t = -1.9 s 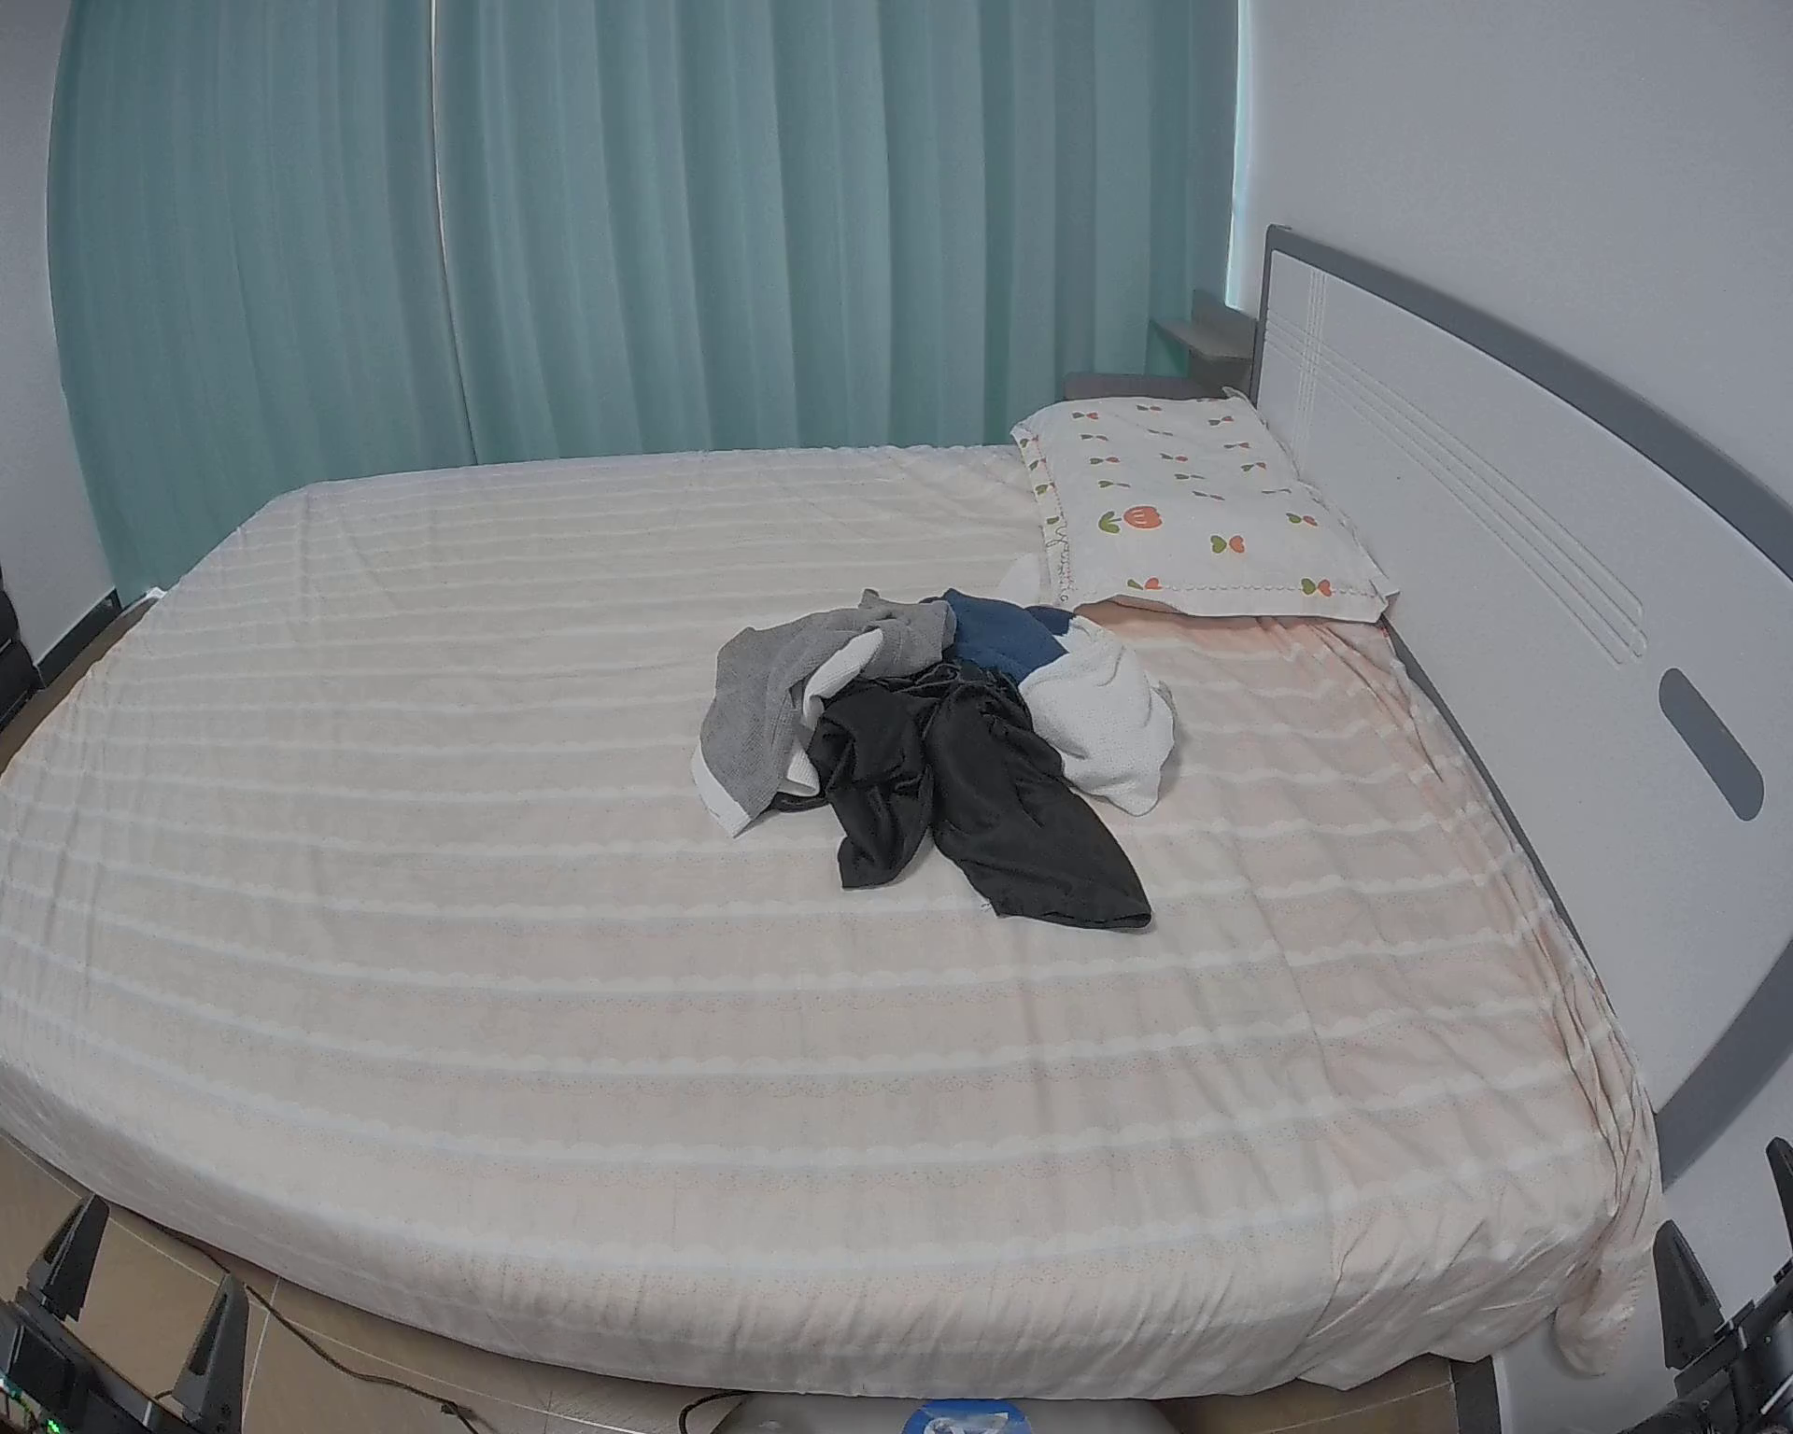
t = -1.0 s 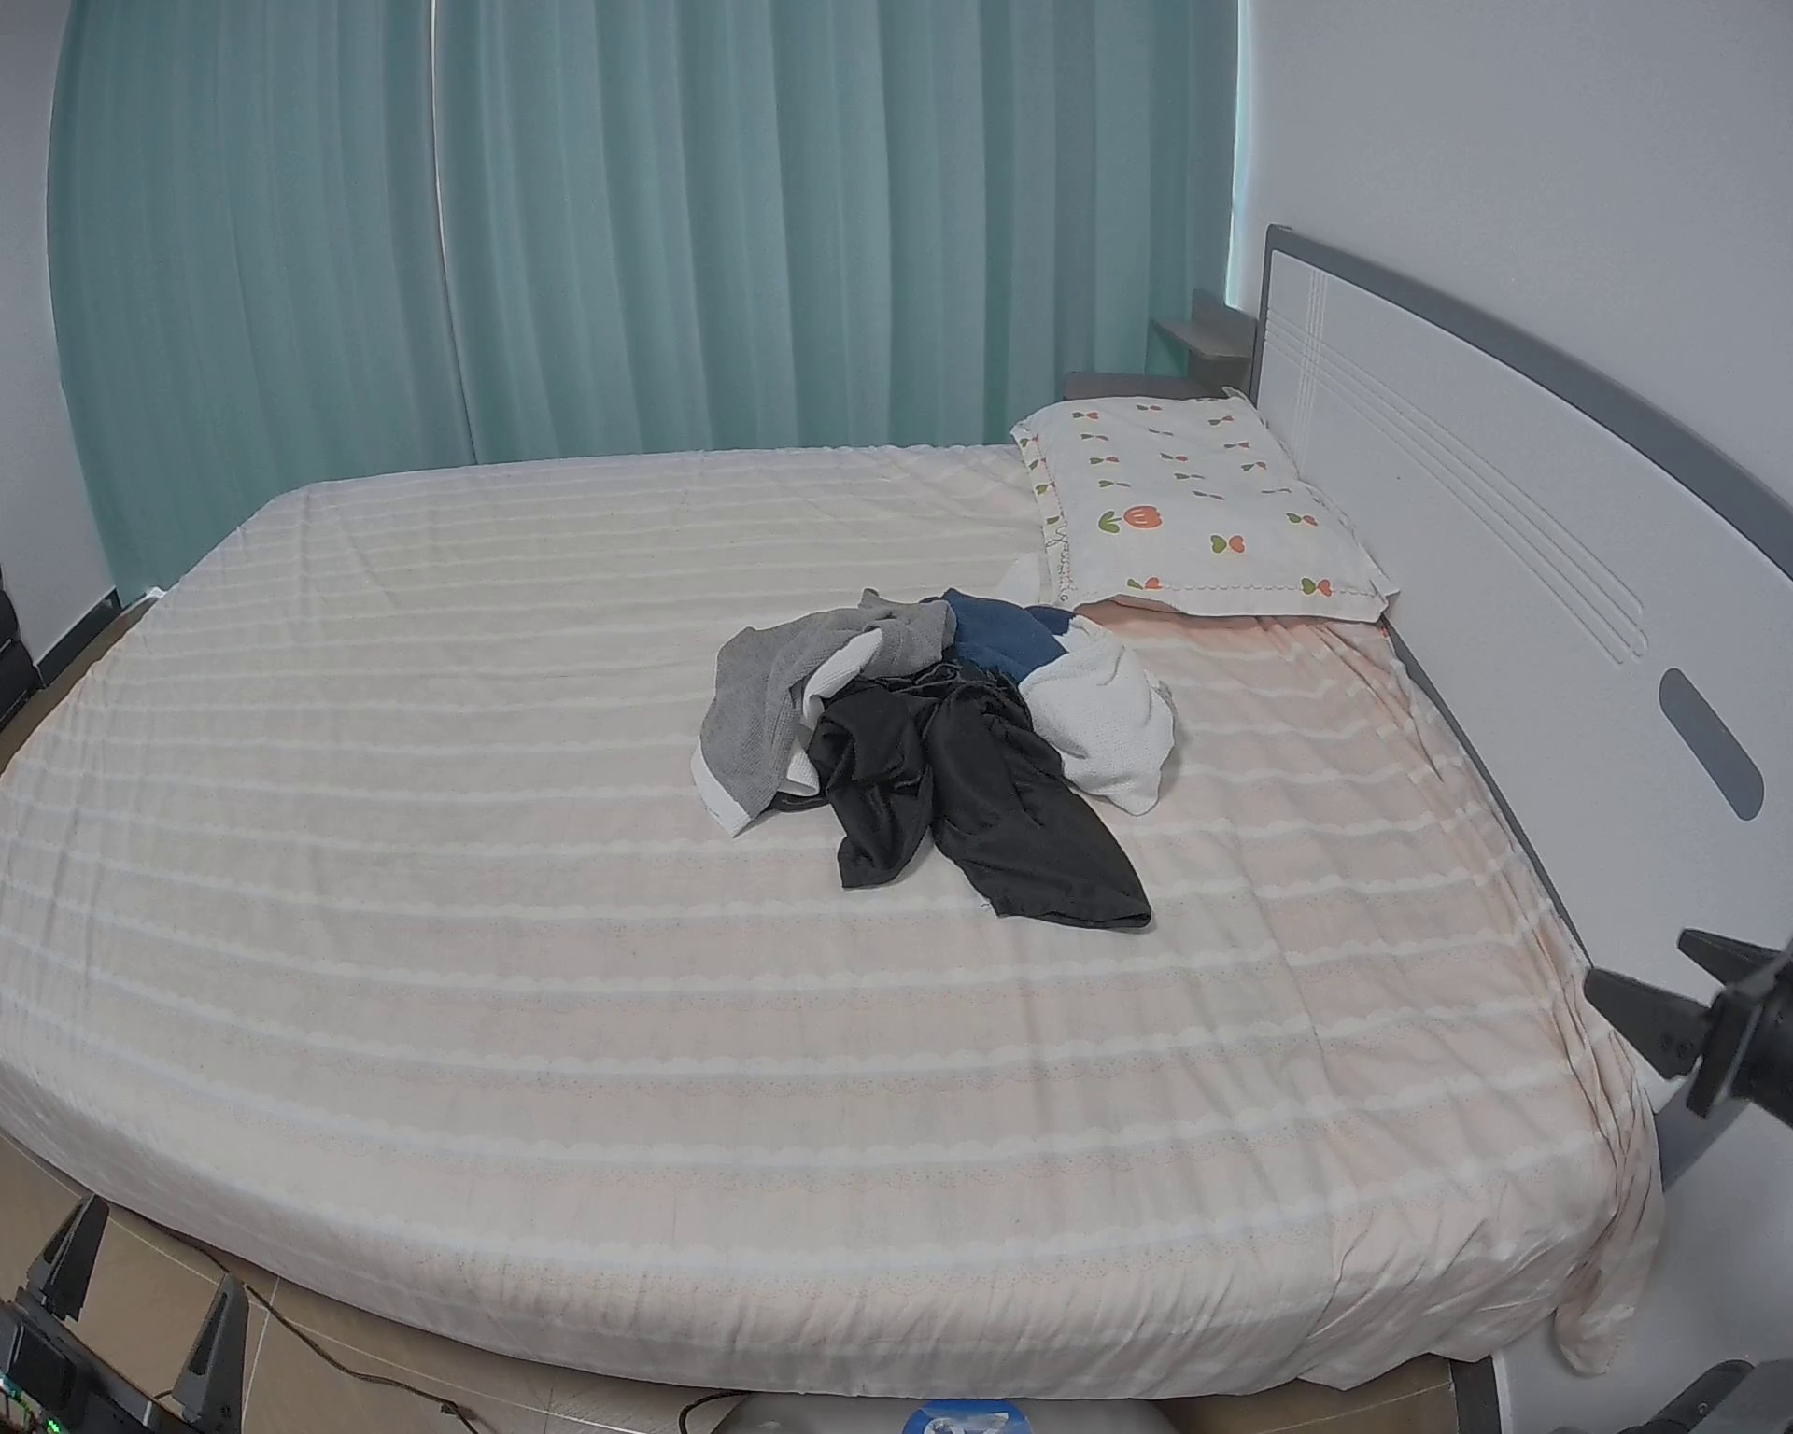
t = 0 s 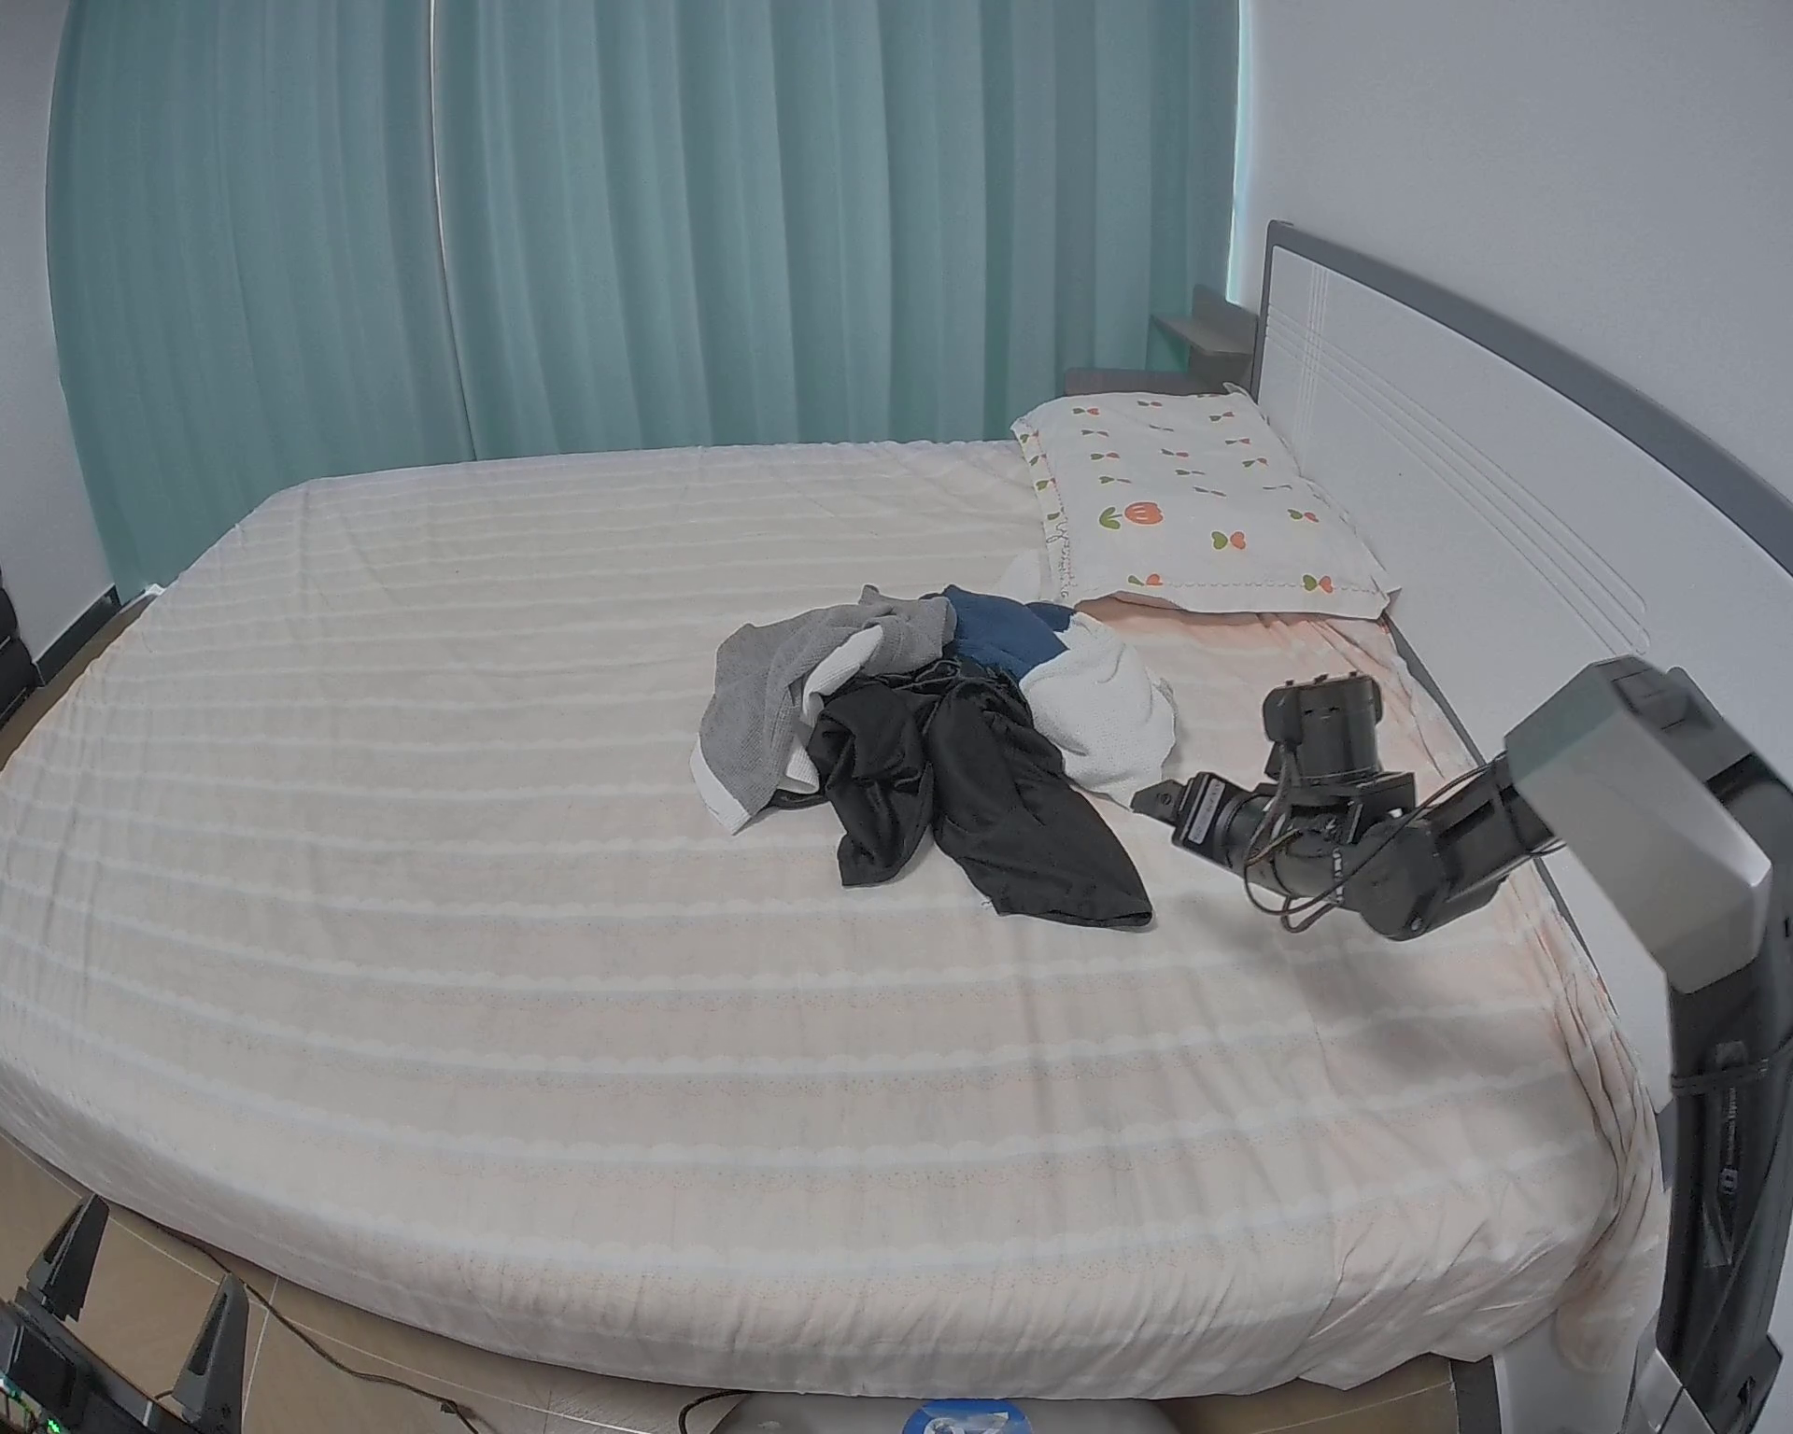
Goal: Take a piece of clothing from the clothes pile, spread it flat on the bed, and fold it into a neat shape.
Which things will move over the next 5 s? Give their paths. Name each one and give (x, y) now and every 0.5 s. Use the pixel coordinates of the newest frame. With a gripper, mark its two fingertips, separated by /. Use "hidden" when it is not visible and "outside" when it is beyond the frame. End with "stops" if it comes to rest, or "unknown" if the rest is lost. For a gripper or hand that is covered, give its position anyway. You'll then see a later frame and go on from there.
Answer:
black T-shirt: (978, 801) (978, 801) (978, 802) (988, 818) (1025, 866) (1051, 882) (1067, 892) (1057, 896) (1051, 896) (1081, 887) (1147, 870)
robot's left gripper: (101, 1200)/(231, 1279) (101, 1200)/(231, 1279) (101, 1200)/(231, 1279) (101, 1200)/(231, 1278) (97, 1193)/(232, 1279) (60, 1051)/(171, 1152) (295, 940)/(427, 1017) (641, 964)/(786, 1012) (844, 950)/(980, 977) (854, 887)/(982, 896) (833, 884)/(953, 886)
robot's right gripper: (1145, 793)/(1243, 842) (1086, 859)/(1177, 907) (1107, 893)/(1118, 899) (1136, 946)/(1141, 948) (1211, 980)/(1216, 982) (1272, 876)/(1276, 879) (1246, 803)/(1250, 805) (1185, 805)/(1189, 807) (1156, 810)/(1160, 813) (1210, 741)/(1213, 744) (1347, 633)/(1348, 637)

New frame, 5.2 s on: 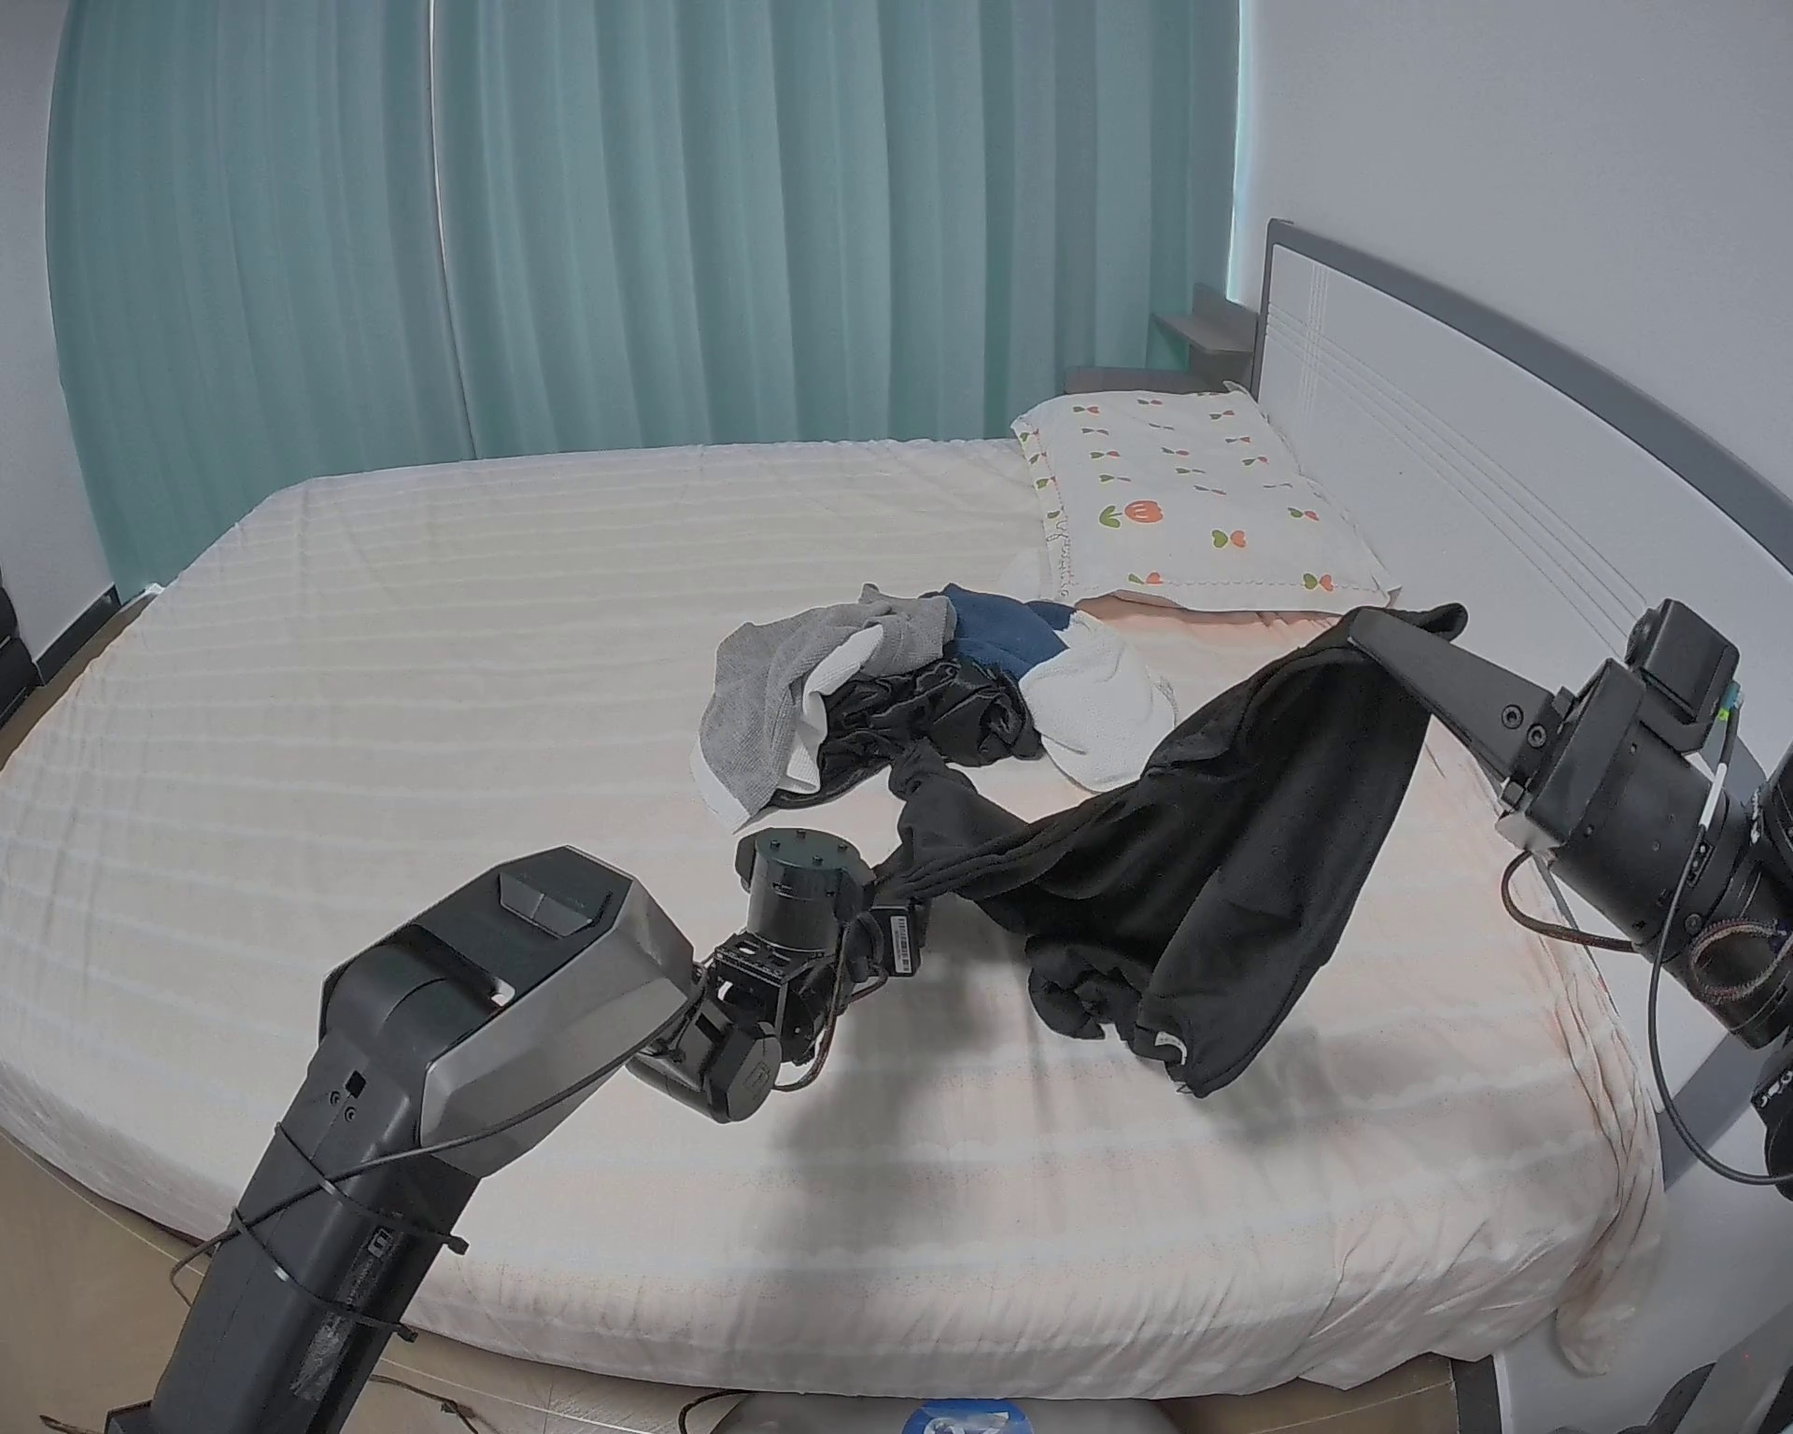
black T-shirt: (1174, 863) (1160, 877) (1084, 961) (1048, 956) (1015, 956) (997, 968) (997, 955) (997, 952) (1025, 958) (1037, 949) (1039, 962)
robot's left gripper: (823, 893)/(916, 892) (816, 877)/(822, 875) (804, 857)/(813, 855) (740, 817)/(749, 812) (732, 868)/(740, 862) (729, 922)/(736, 916) (701, 900)/(707, 893) (687, 893)/(693, 886) (687, 874)/(692, 866) (665, 860)/(671, 853) (611, 855)/(616, 847)
robot's right gripper: (1378, 608)/(1379, 613) (1375, 630)/(1376, 634) (1283, 725)/(1286, 728) (1287, 544)/(1290, 549) (1207, 718)/(1210, 722) (1215, 777)/(1219, 782) (1222, 781)/(1226, 785) (1224, 776)/(1228, 780) (1226, 763)/(1230, 767) (1227, 730)/(1231, 734) (1193, 727)/(1197, 730)

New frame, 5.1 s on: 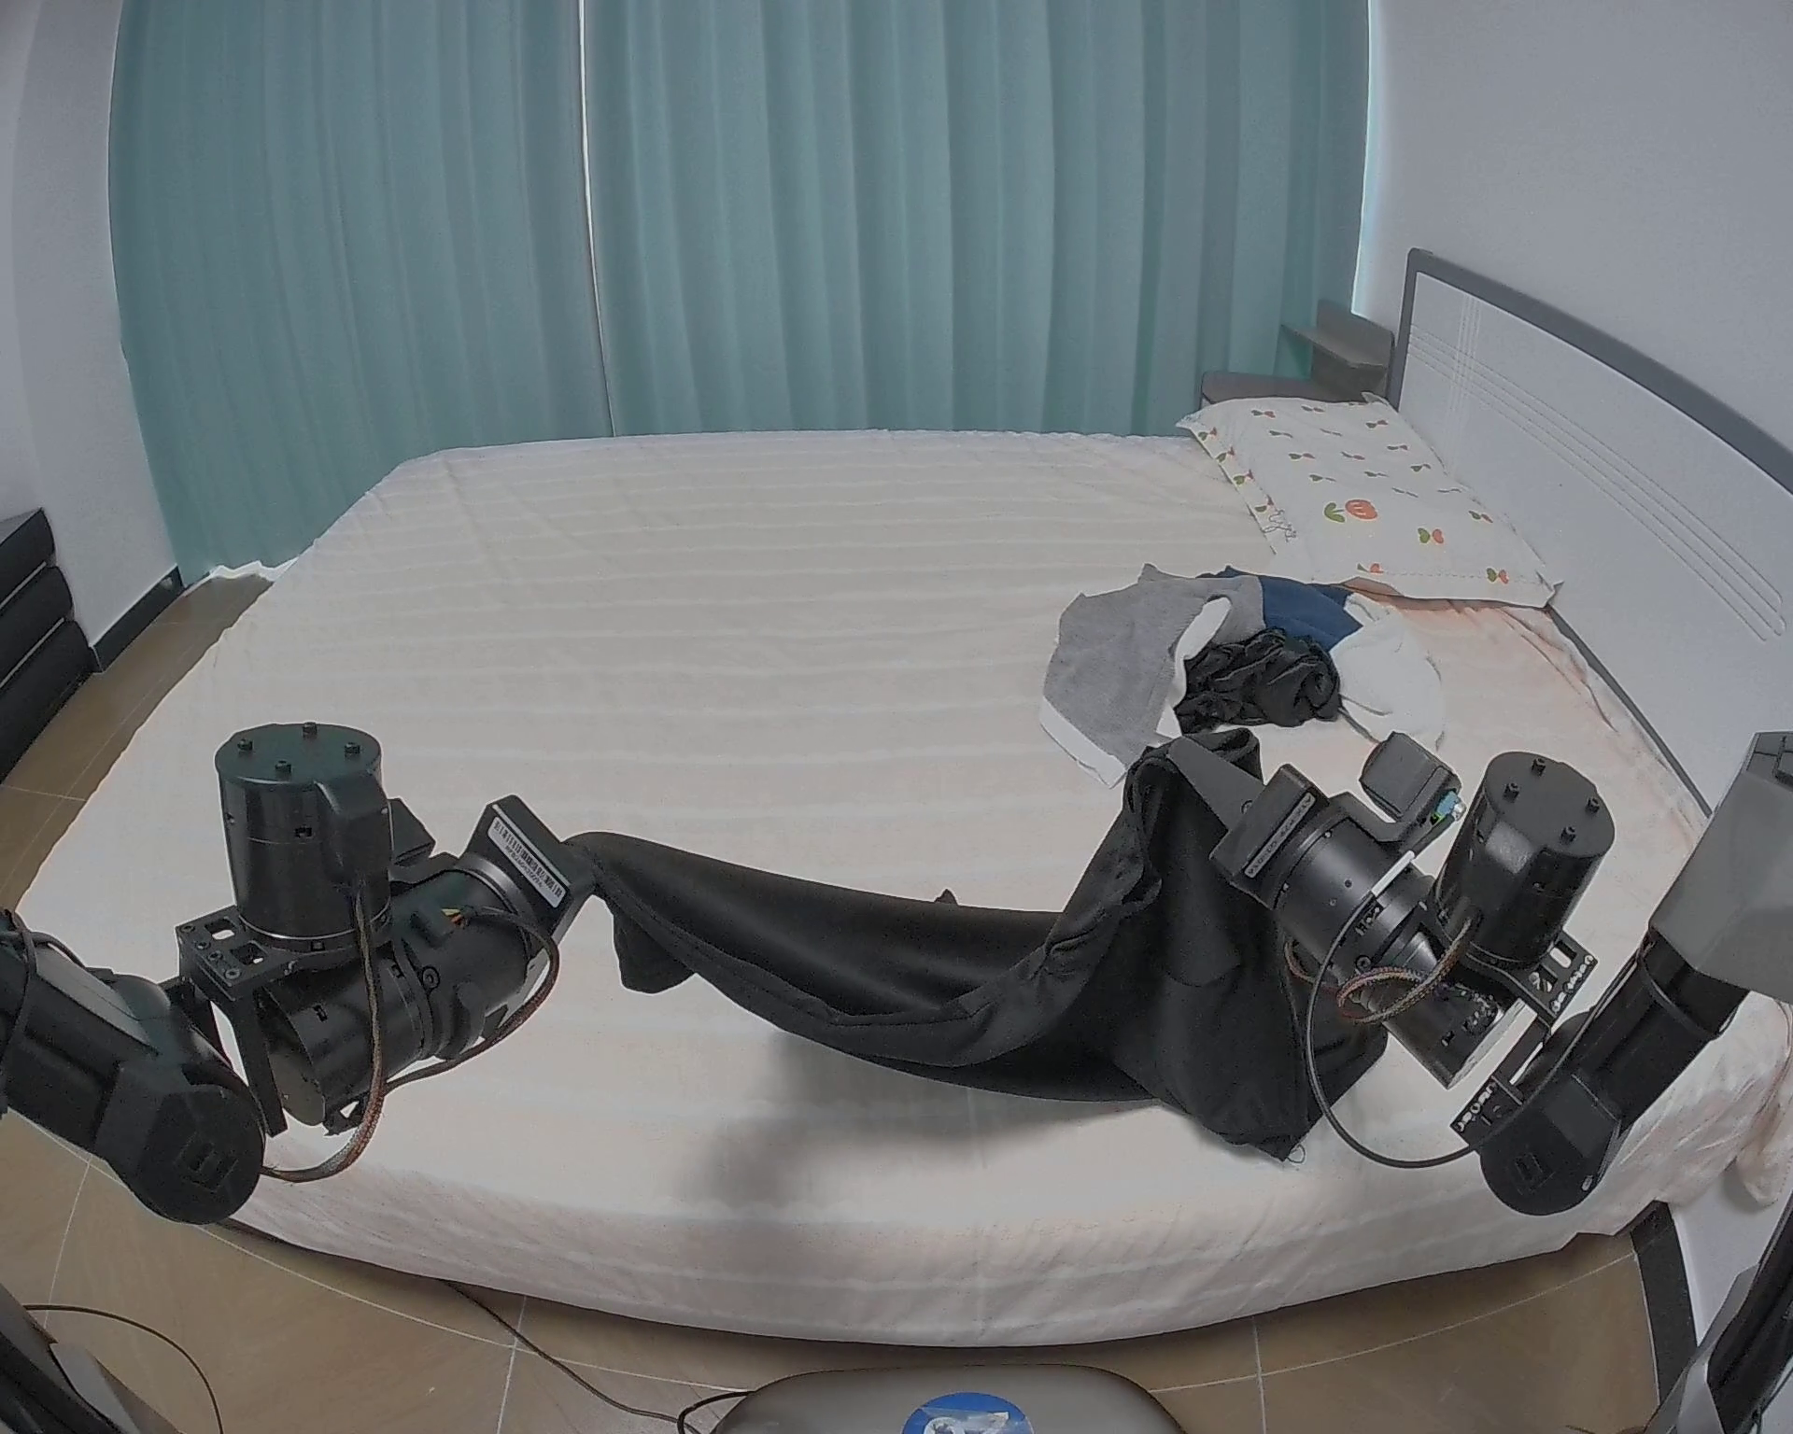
black T-shirt: (1039, 966) (1037, 972) (1042, 980) (1050, 982) (1062, 945) (1101, 873) (1069, 781) (1049, 826) (1033, 919) (1011, 1009) (999, 1055)
robot's left gripper: (605, 863)/(610, 855) (597, 880)/(602, 872) (604, 893)/(608, 885) (638, 923)/(643, 916) (654, 922)/(661, 915) (616, 770)/(622, 761) (605, 520)/(610, 507) (676, 594)/(681, 585) (720, 667)/(724, 660) (739, 737)/(744, 730) (697, 829)/(762, 731)
robot's right gripper: (1190, 739)/(1194, 742) (1200, 742)/(1205, 745) (1212, 740)/(1216, 744) (1226, 755)/(1230, 759) (1315, 703)/(1318, 707) (1469, 503)/(1470, 509) (1581, 178)/(1583, 186) (1446, 284)/(1449, 291) (1357, 416)/(1361, 422) (1290, 589)/(1294, 593) (1211, 700)/(1287, 762)

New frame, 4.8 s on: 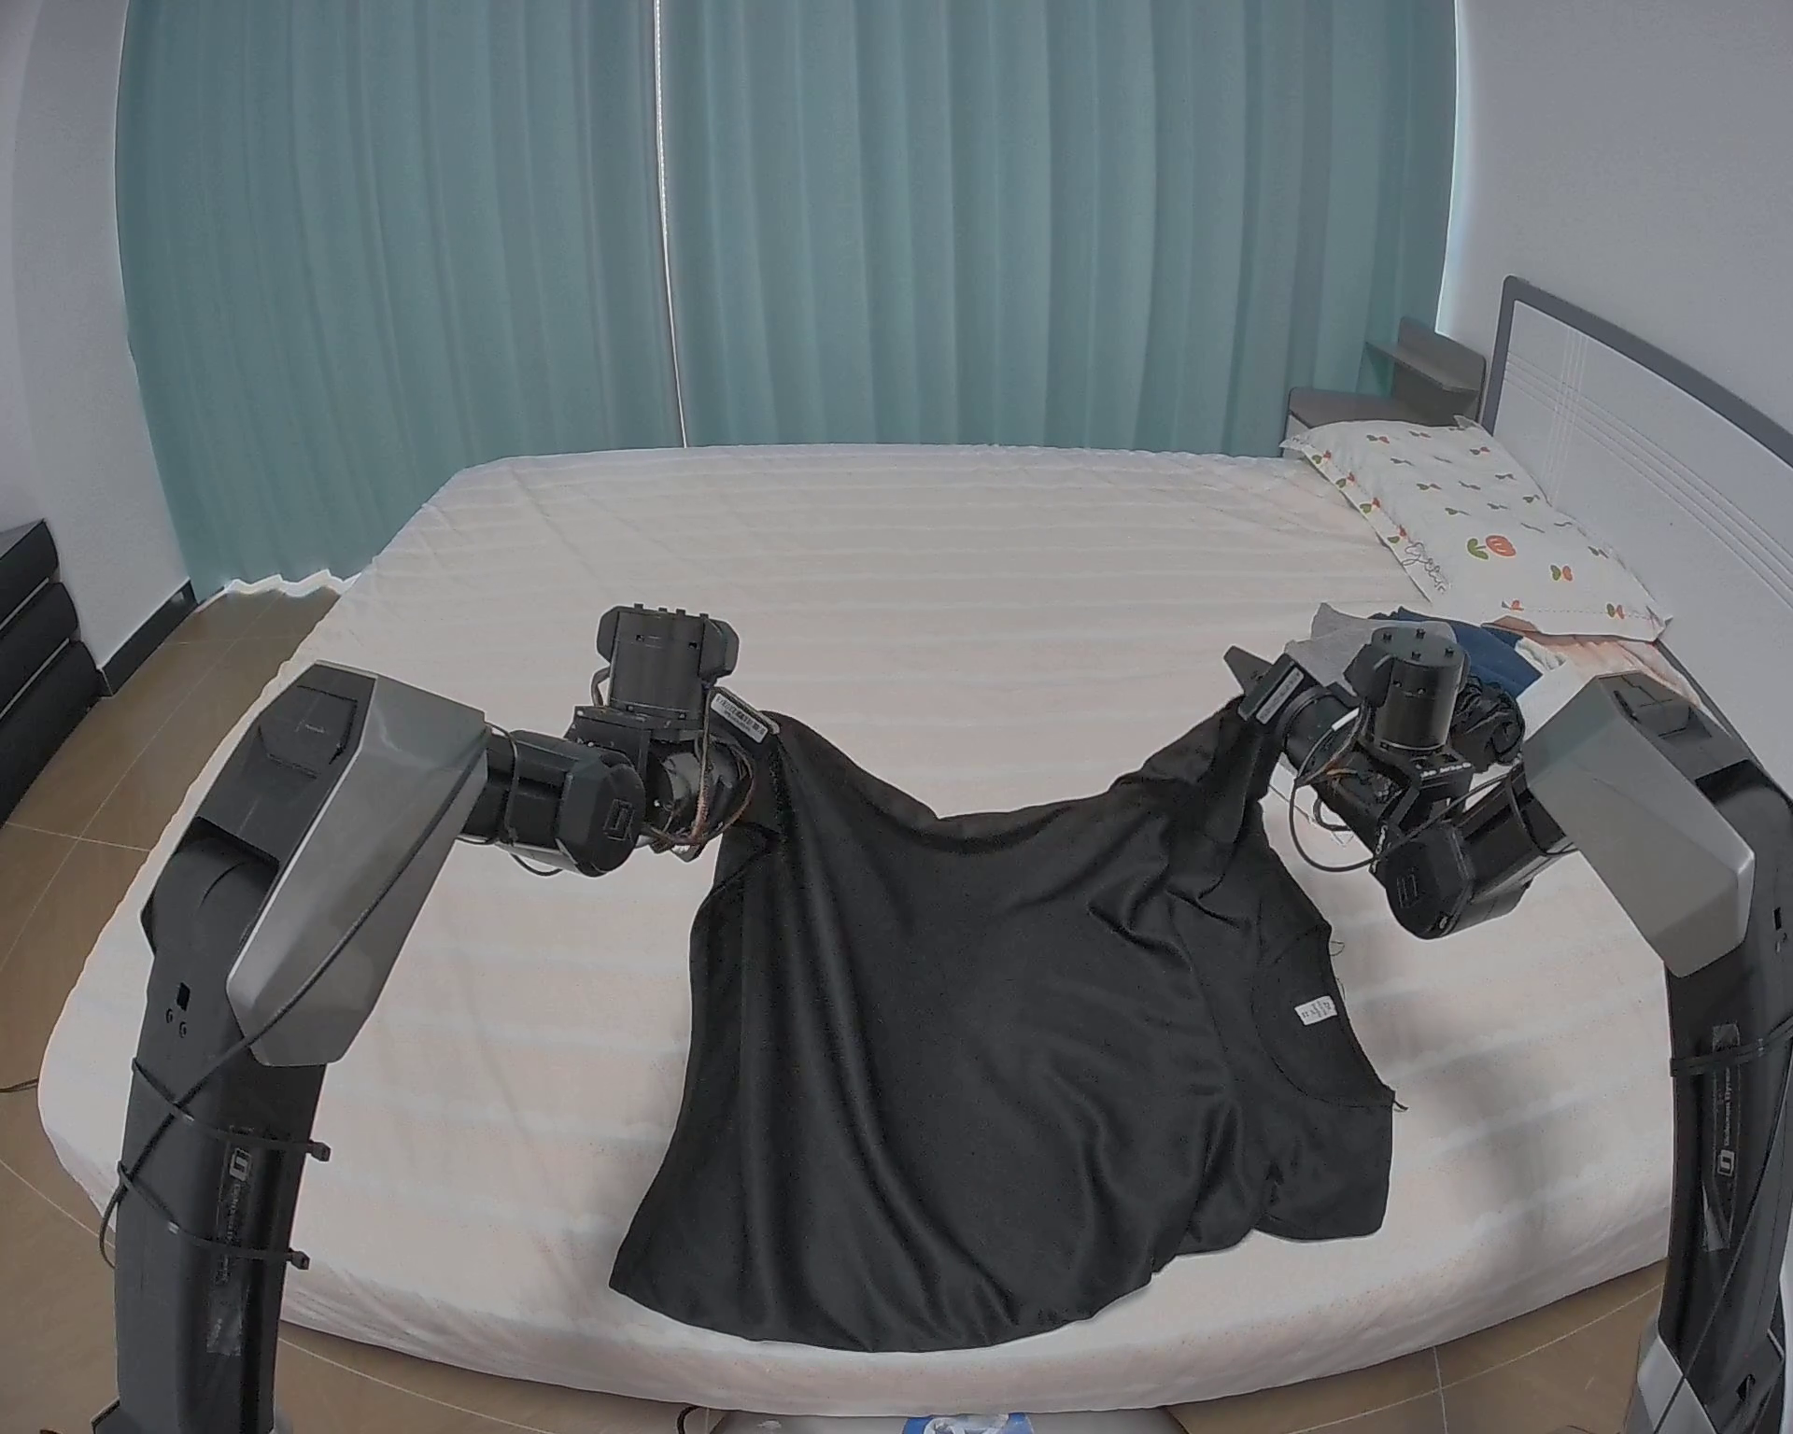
black T-shirt: (997, 1045) (1000, 1070) (1000, 1070) (1000, 1070) (999, 1062) (996, 1014) (995, 979) (995, 975) (995, 972) (992, 956) (990, 949)
robot's left gripper: (720, 796)/(762, 731) (641, 829)/(709, 739) (607, 884)/(681, 800) (598, 967)/(677, 876) (620, 1079)/(695, 976) (616, 1138)/(697, 1040) (611, 1165)/(706, 1085) (633, 1157)/(734, 1089) (642, 1130)/(648, 1126) (573, 1029)/(578, 1023) (548, 990)/(551, 984)
robot's right gripper: (1239, 649)/(1285, 691) (1236, 741)/(1312, 801) (1276, 767)/(1348, 827) (1299, 858)/(1366, 926) (1357, 929)/(1400, 1011) (1363, 970)/(1408, 1050) (1356, 995)/(1407, 1067) (1354, 999)/(1406, 1070) (1353, 1002)/(1407, 1071) (1341, 1009)/(1397, 1074) (1327, 1003)/(1374, 1054)

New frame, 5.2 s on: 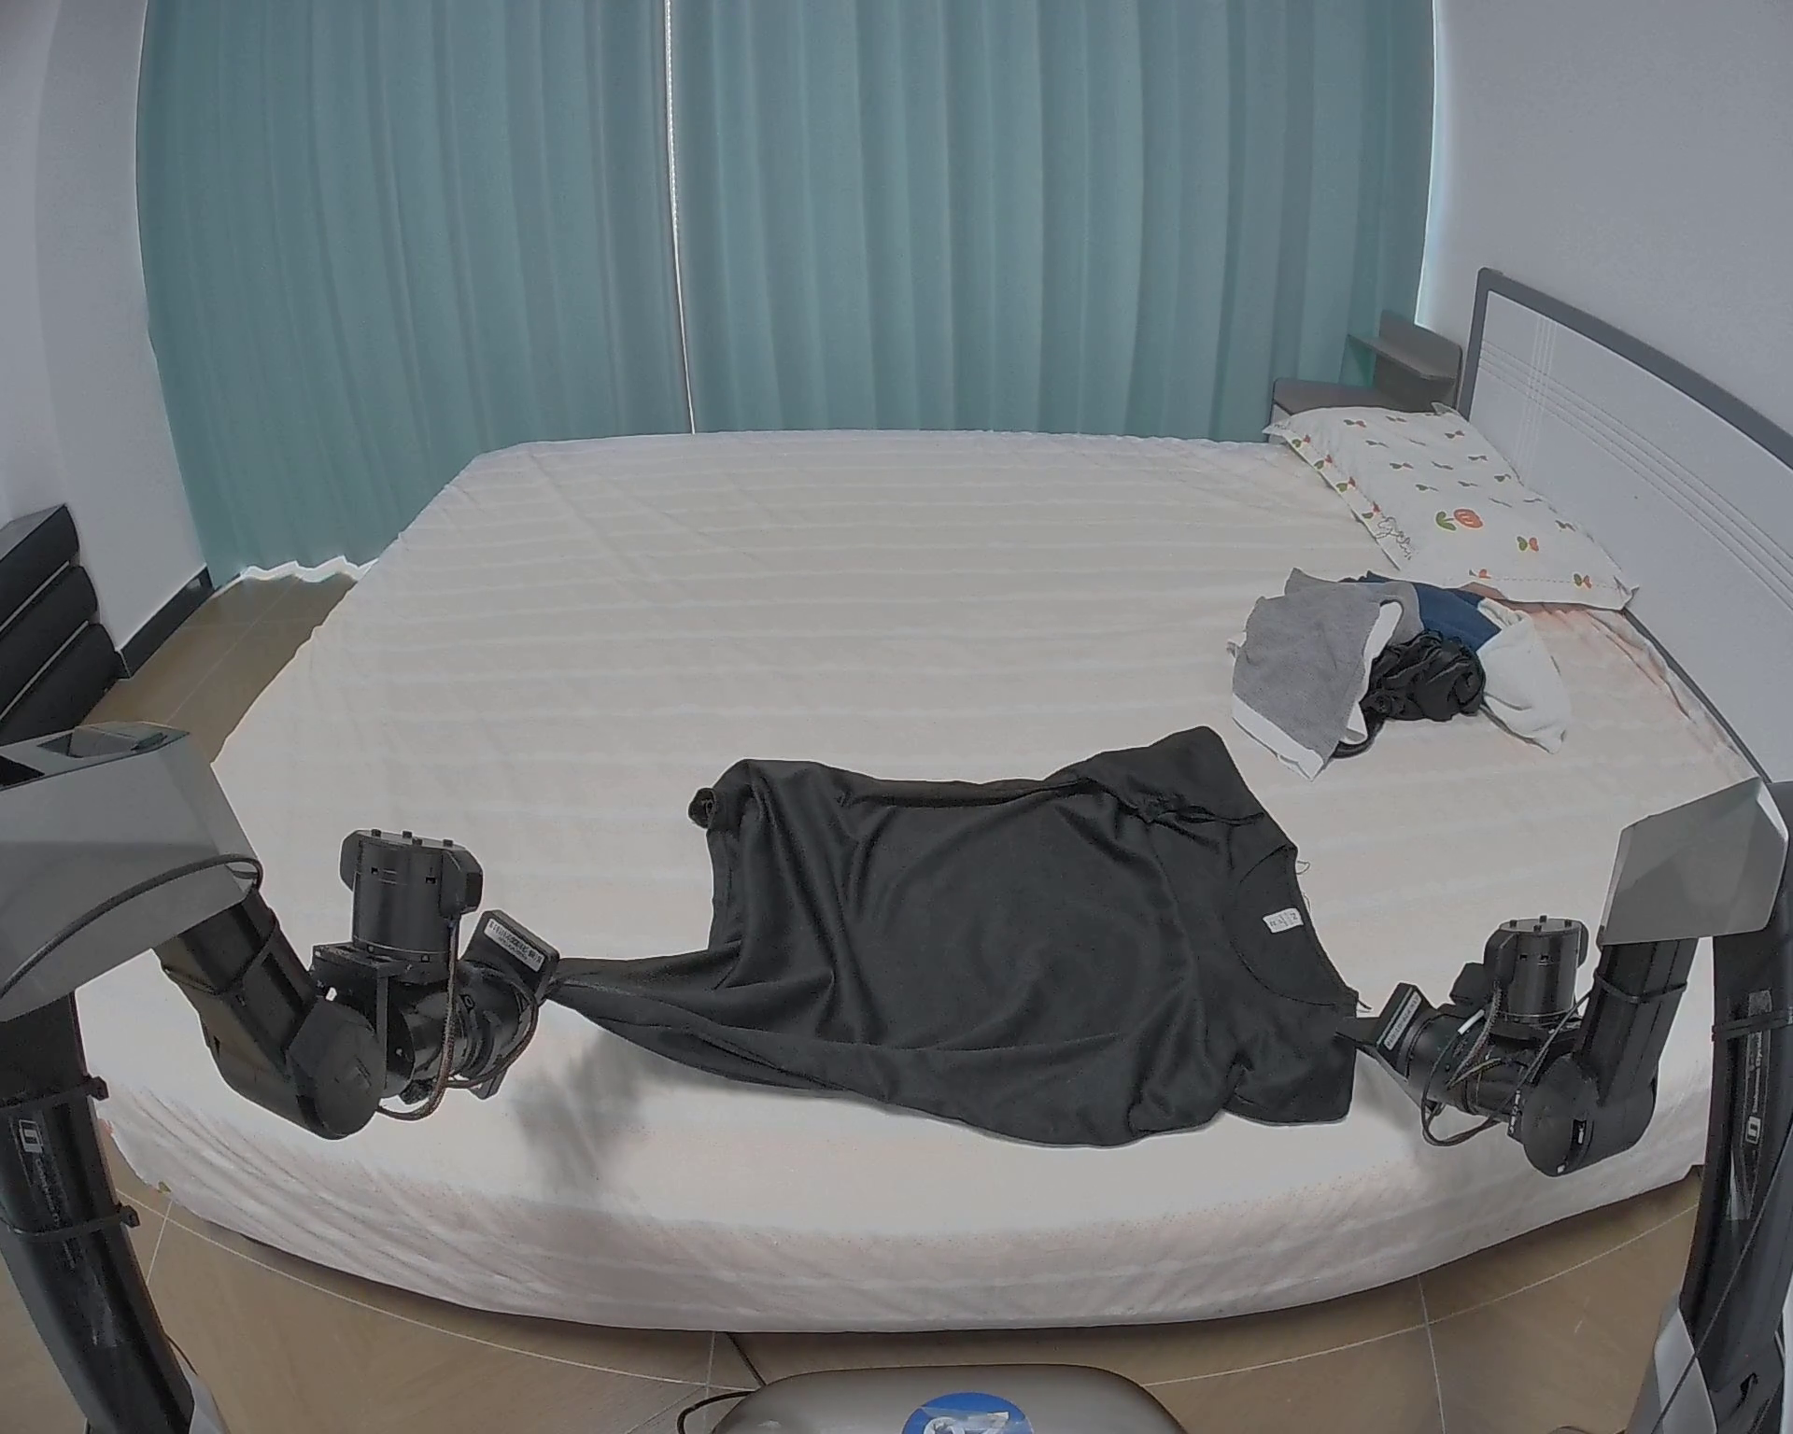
black T-shirt: (989, 947) (986, 941) (986, 941) (986, 941) (977, 918) (968, 895) stops
robot's left gripper: (543, 987)/(546, 980) (527, 962)/(529, 955) (524, 977)/(527, 971) (525, 978)/(528, 972) (499, 931)/(502, 925) (476, 932)/(478, 926) (482, 948)/(484, 941) stops
robot's right gripper: (1344, 1018)/(1352, 1026) (1353, 939)/(1356, 943) (1319, 973)/(1380, 1030) (1317, 1007)/(1344, 1030) (1340, 897)/(1343, 900) (1324, 830)/(1327, 834) (1278, 802)/(1330, 858) (1267, 884)/(1322, 946) (1198, 934)/(1261, 993) (1207, 965)/(1215, 972) (1285, 983)/(1288, 986)

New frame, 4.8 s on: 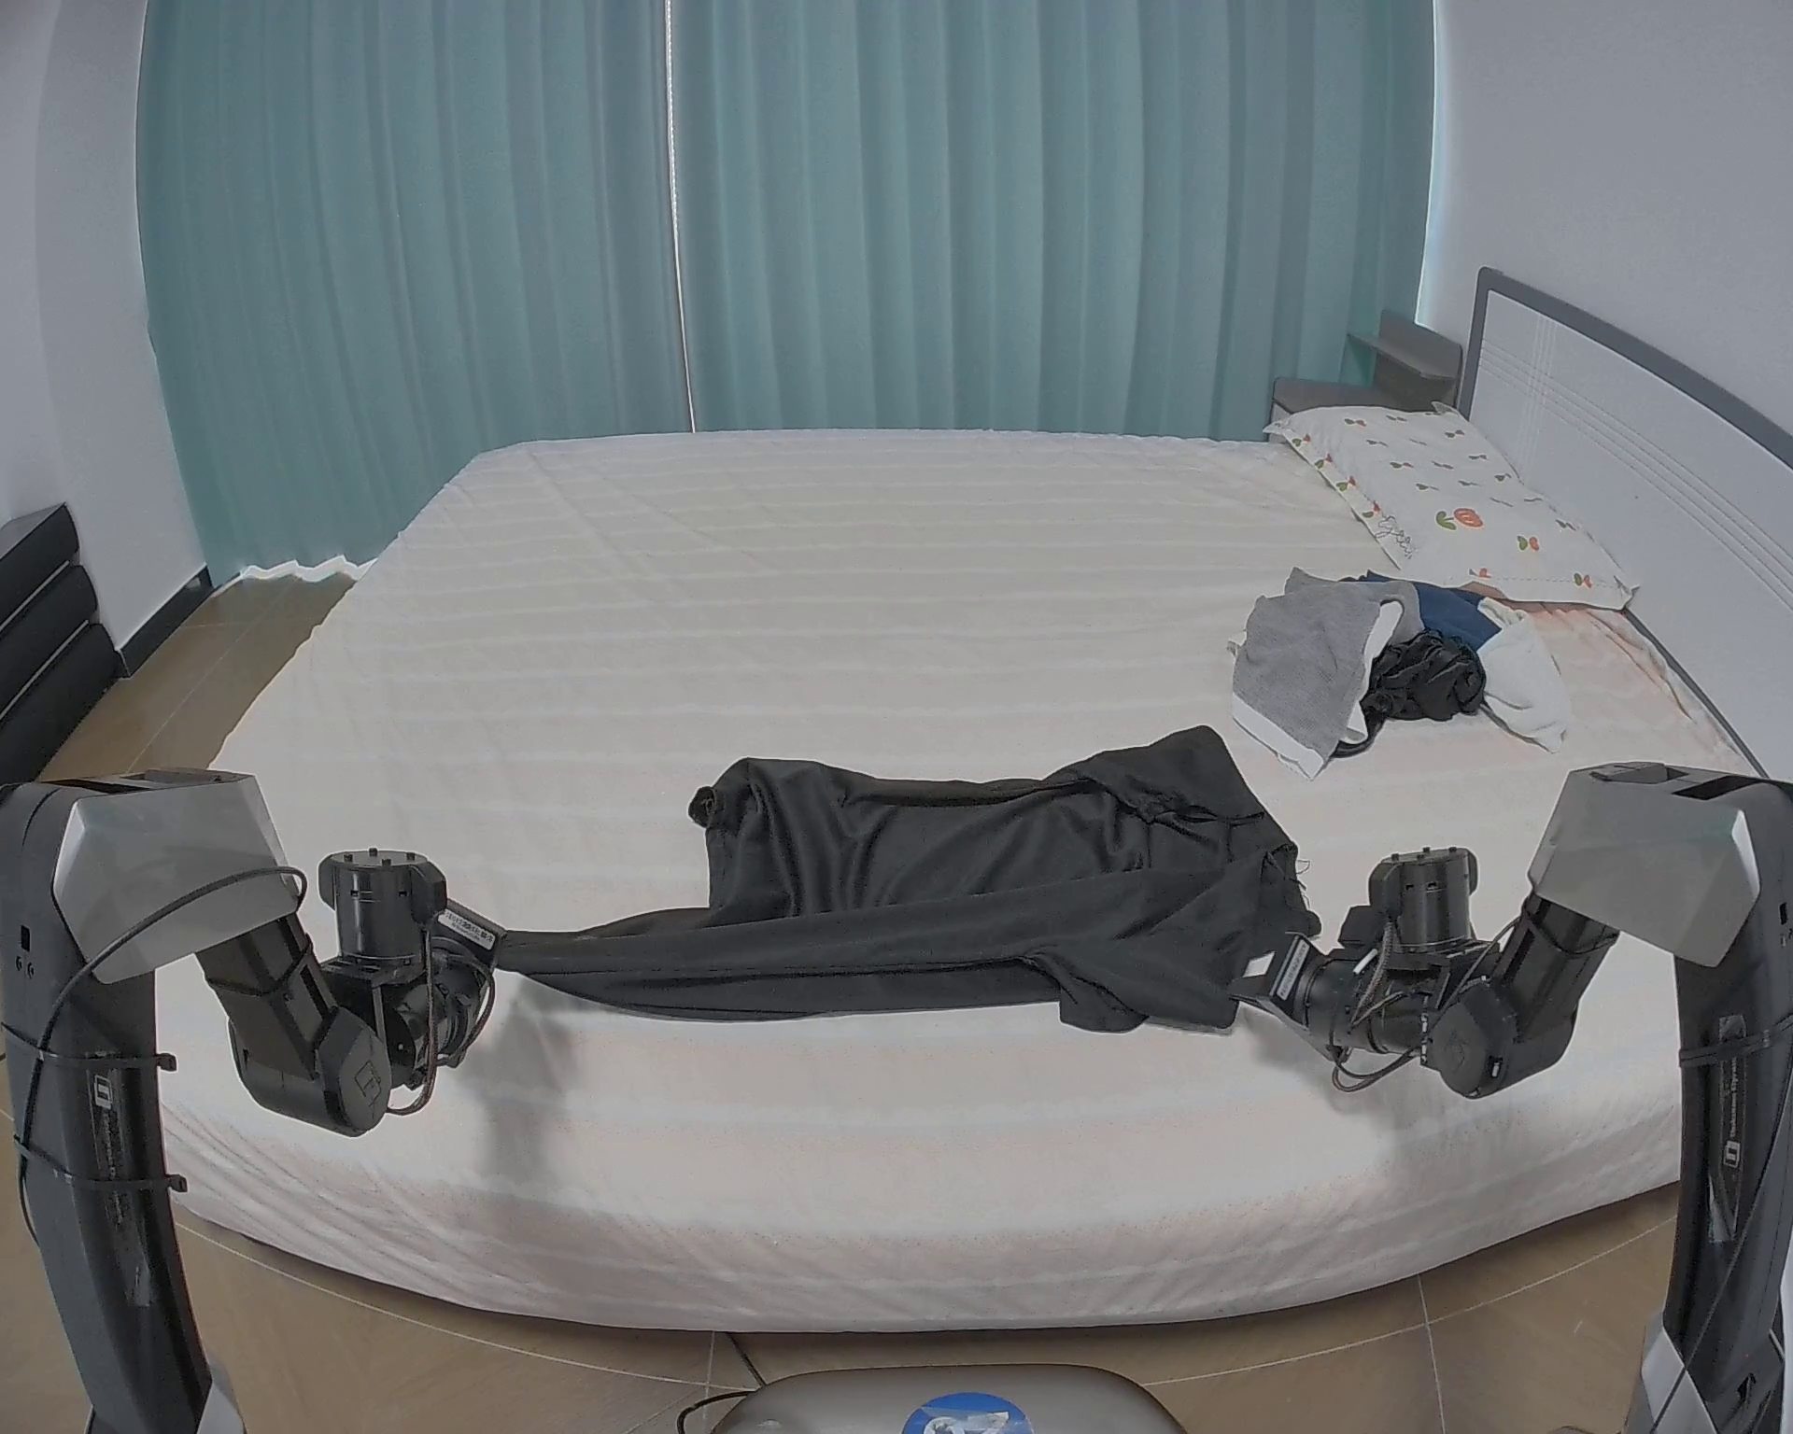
black T-shirt: (964, 896) (972, 924) (997, 975) (995, 1005) (995, 1024) (995, 1030) (995, 1028) (994, 1034) (991, 1049) (989, 1064) (933, 1064)
robot's left gripper: (484, 955)/(486, 949) (488, 978)/(491, 972) (523, 1111)/(528, 1108) (520, 1219)/(527, 1217) (537, 1249)/(544, 1248) (550, 1264)/(558, 1263) (499, 1246)/(623, 1222) (529, 1159)/(636, 1099) (534, 1119)/(621, 1034) (551, 1110)/(629, 1018) (553, 1106)/(630, 1013)
robot's right gripper: (1238, 978)/(1242, 981) (1344, 1009)/(1347, 1012) (1419, 1100)/(1422, 1102) (1450, 1162)/(1454, 1164) (1430, 1186)/(1435, 1187) (1425, 1192)/(1430, 1193) (1380, 1139)/(1468, 1165) (1374, 957)/(1435, 1037) (1353, 923)/(1398, 1013) (1355, 921)/(1394, 1014) (1353, 939)/(1392, 1030)

